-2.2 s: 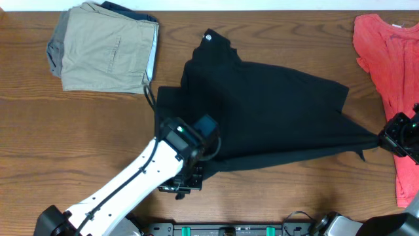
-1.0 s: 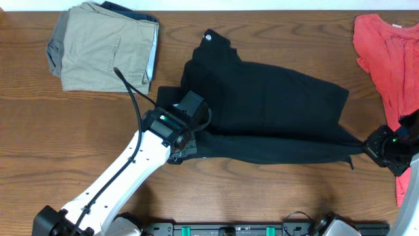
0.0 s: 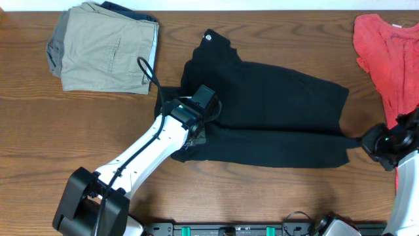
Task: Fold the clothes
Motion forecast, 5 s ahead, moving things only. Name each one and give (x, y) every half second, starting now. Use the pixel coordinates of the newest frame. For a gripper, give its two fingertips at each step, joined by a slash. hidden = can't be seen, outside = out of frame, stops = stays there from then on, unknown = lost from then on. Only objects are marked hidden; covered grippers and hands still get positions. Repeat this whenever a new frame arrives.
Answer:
robot's left gripper: (186, 134)/(187, 134) (184, 125)/(192, 125) (179, 128)/(197, 129) (194, 145)/(199, 145) (179, 140)/(180, 140) (166, 151)/(167, 151) (166, 139)/(167, 139) (184, 138)/(185, 138) (173, 144)/(173, 144) (167, 152)/(168, 152) (170, 153)/(175, 152)
robot's right gripper: (365, 144)/(365, 144) (360, 134)/(369, 145) (352, 128)/(374, 153) (335, 144)/(335, 144) (329, 156)/(329, 156) (332, 164)/(332, 164) (354, 147)/(354, 147) (325, 147)/(325, 147) (332, 157)/(332, 157) (345, 168)/(345, 168) (359, 163)/(361, 165)

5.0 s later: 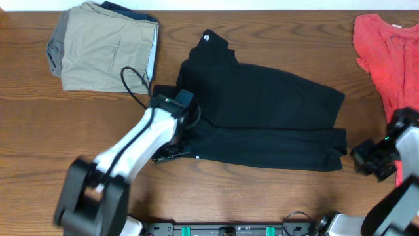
robot's left gripper: (170, 156)/(172, 155) (158, 78)/(190, 76) (179, 43)/(206, 51) (181, 53)/(206, 60) (193, 59)/(195, 60) (189, 72)/(189, 72) (184, 73)/(185, 73) stops
robot's right gripper: (357, 169)/(358, 170) (340, 117)/(364, 137) (320, 117)/(347, 132) (322, 122)/(349, 136) (325, 121)/(348, 133) (334, 106)/(355, 117) (333, 90)/(357, 104) (332, 87)/(348, 95) (329, 89)/(344, 96) (328, 88)/(339, 93) (327, 88)/(337, 92)

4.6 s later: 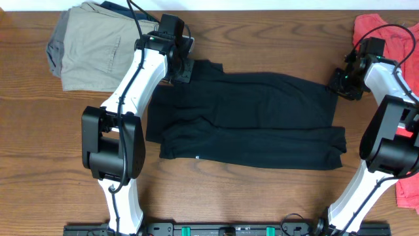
black t-shirt: (245, 119) (245, 119) (245, 119) (246, 123) (247, 128) (247, 132) (247, 135) (247, 138) (247, 138) (245, 138) (237, 139)
robot's left gripper: (184, 73)/(185, 73) (184, 73)/(185, 73) (184, 71)/(185, 71) (178, 64)/(179, 64) (175, 85)/(176, 85) (170, 105)/(171, 105) (168, 132)/(168, 132) (159, 133)/(178, 137) (183, 133)/(183, 133) (175, 145)/(176, 145) (149, 157)/(150, 157)
robot's right gripper: (327, 88)/(337, 93) (327, 88)/(337, 92) (330, 91)/(330, 91) (342, 92)/(342, 92) (345, 98)/(345, 98) (343, 116)/(343, 116) (348, 118)/(348, 118) (329, 129)/(362, 145) (326, 133)/(329, 134) (307, 143)/(309, 144) (303, 139)/(303, 139)

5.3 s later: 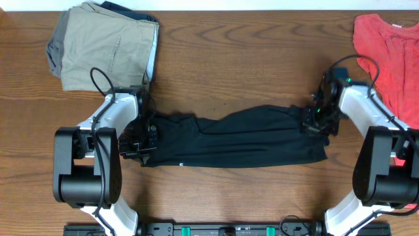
robot's left gripper: (146, 160)/(146, 160) (126, 151)/(156, 147) (125, 150)/(156, 146) (125, 148)/(156, 145) stops
robot's right gripper: (302, 132)/(309, 134) (328, 109)/(359, 123) (313, 126)/(337, 141) (299, 135)/(310, 144) (314, 142)/(314, 142) (345, 126)/(345, 126) (302, 125)/(302, 125) (270, 135)/(272, 135) (261, 138)/(287, 140) (273, 137)/(294, 139) (256, 150)/(272, 151)

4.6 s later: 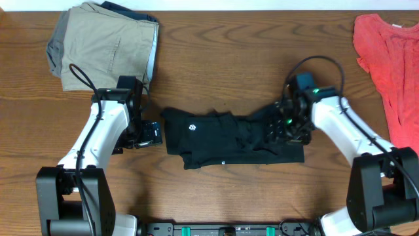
robot's left gripper: (126, 147)/(156, 142) (126, 147)/(156, 142) (126, 147)/(156, 142) (126, 147)/(156, 142) (126, 145)/(156, 141) (126, 145)/(156, 141) (126, 145)/(156, 141) (126, 145)/(156, 140) (126, 144)/(157, 139) (126, 144)/(157, 139) (123, 139)/(153, 133)
robot's right gripper: (266, 141)/(286, 143) (254, 151)/(270, 151) (250, 152)/(253, 152) (250, 126)/(273, 128) (269, 121)/(287, 124) (261, 117)/(275, 119) (251, 117)/(253, 117) (281, 103)/(284, 103) (260, 126)/(261, 126) (251, 128)/(255, 129) (290, 107)/(320, 118)

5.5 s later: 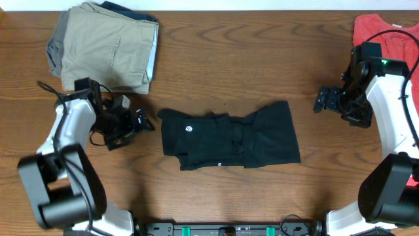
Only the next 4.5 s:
black t-shirt: (232, 138) (232, 138) (234, 138) (240, 138) (241, 139) (212, 142) (198, 143) stops
robot's left gripper: (132, 137)/(154, 127) (152, 139)/(168, 128) (171, 139)/(188, 133) (183, 141)/(191, 139) (181, 144)/(182, 144) (138, 133)/(139, 133) (116, 140)/(145, 134) (106, 125)/(135, 117) (116, 135)/(139, 125) (136, 139)/(152, 132)

